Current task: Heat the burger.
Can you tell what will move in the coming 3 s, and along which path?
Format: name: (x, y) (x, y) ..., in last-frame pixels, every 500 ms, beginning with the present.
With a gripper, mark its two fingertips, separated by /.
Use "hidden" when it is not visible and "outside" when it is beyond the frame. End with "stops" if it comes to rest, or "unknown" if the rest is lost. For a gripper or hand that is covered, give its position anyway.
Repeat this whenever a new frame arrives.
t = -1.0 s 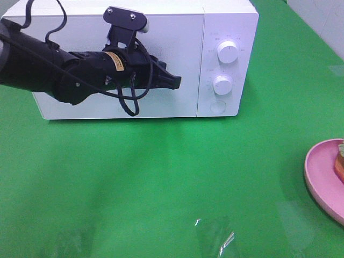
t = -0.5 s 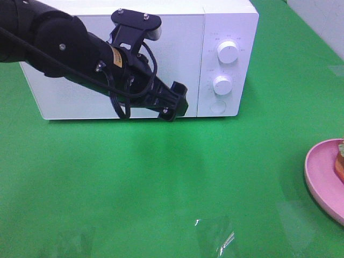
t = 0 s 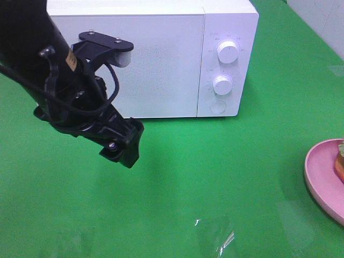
black robot gripper: (130, 167)/(137, 158) (39, 125)/(46, 115) outside outside outside outside outside

